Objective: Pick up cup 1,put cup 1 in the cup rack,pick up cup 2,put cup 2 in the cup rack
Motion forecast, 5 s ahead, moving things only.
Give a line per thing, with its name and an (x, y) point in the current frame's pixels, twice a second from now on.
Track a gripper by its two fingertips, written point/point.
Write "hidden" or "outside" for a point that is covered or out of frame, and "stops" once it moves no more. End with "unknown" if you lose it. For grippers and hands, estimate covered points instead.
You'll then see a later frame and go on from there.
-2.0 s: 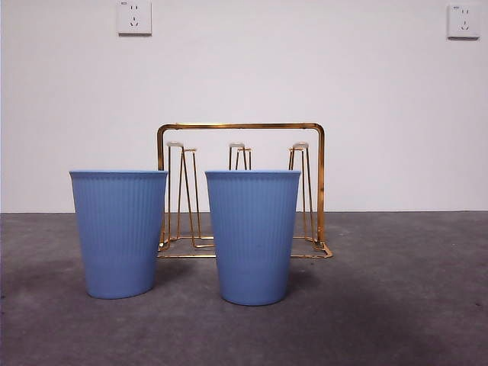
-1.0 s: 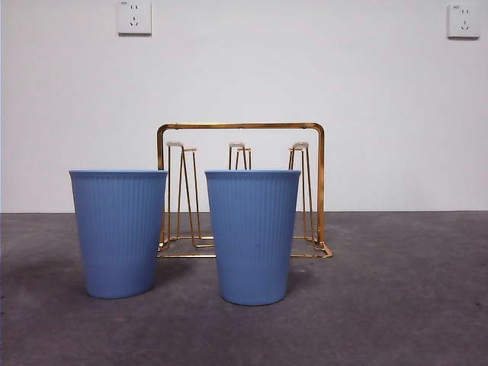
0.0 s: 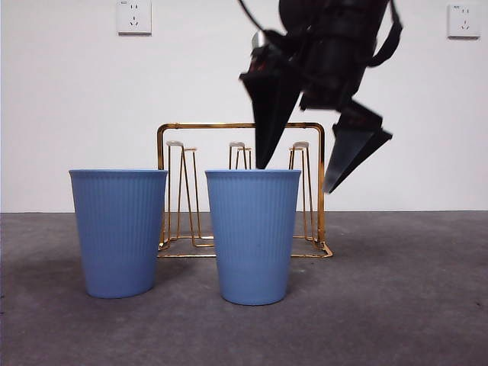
blue ribbed cup: (252, 233) (260, 225) (284, 11) hidden hidden hidden hidden hidden hidden hidden hidden
right gripper: (260, 170)/(326, 193) (293, 206)/(300, 210) outside outside outside outside outside outside outside outside outside

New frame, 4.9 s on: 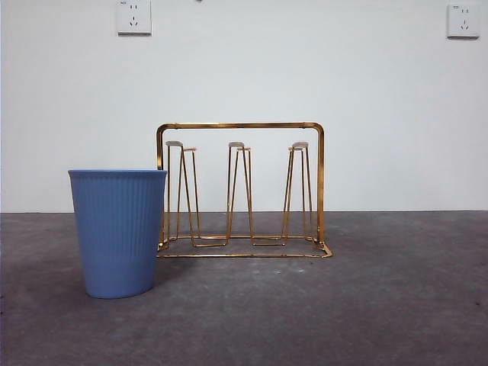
blue ribbed cup: hidden (291, 44) (300, 85) (301, 126) (303, 162) (307, 179) (307, 185) stops
left gripper: outside (271, 27)/(315, 9) (284, 74)/(326, 65) (285, 115)/(326, 110) (284, 149)/(327, 147) (284, 163)/(330, 160) (277, 182)/(332, 179) (277, 148)/(337, 128) (284, 67)/(349, 9) outside outside
right gripper: outside outside outside outside outside outside outside outside outside (129, 121)/(192, 153) (137, 175)/(180, 195)

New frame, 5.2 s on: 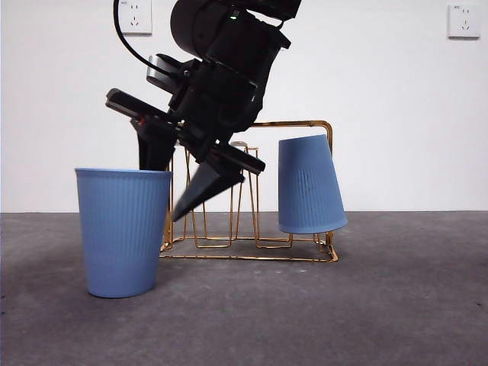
blue ribbed cup: (123, 230) (127, 213) hidden hidden hidden hidden hidden hidden hidden hidden hidden
right gripper: (143, 207)/(172, 221) (162, 207)/(169, 211) outside outside outside outside outside outside outside outside outside

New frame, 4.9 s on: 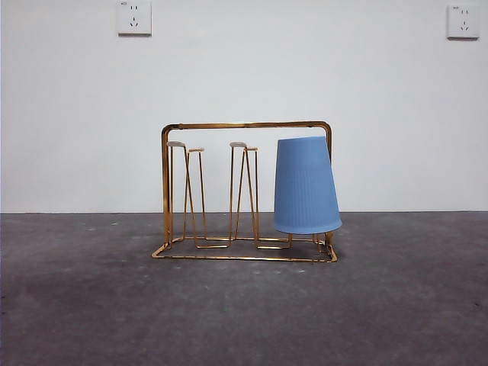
blue ribbed cup: (306, 187) (304, 188) (306, 186) (305, 187) (304, 187) (306, 187) (311, 187) (319, 186) (319, 185) (317, 185) (314, 185)
blue ribbed cup: hidden (160, 1) (167, 40) (168, 90) (176, 116) (180, 131) (176, 137) (181, 150) (180, 182) stops
left gripper: outside outside (156, 49)/(205, 47) (156, 85)/(204, 84) (164, 110)/(211, 110) (168, 124)/(214, 125) (165, 130)/(212, 132) (167, 143)/(217, 146) (168, 174)/(218, 179) (165, 186)/(218, 189) (136, 215)/(200, 208)

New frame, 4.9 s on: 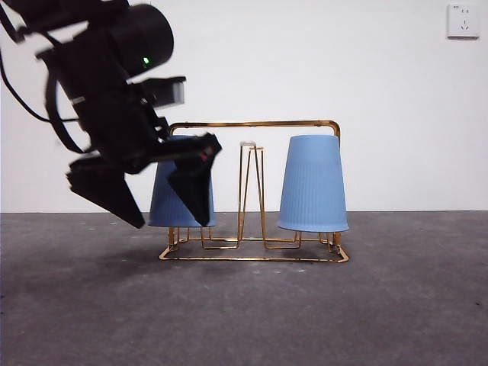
left gripper: (142, 227)/(206, 226) (91, 127)/(159, 78) outside outside outside outside outside outside outside outside outside

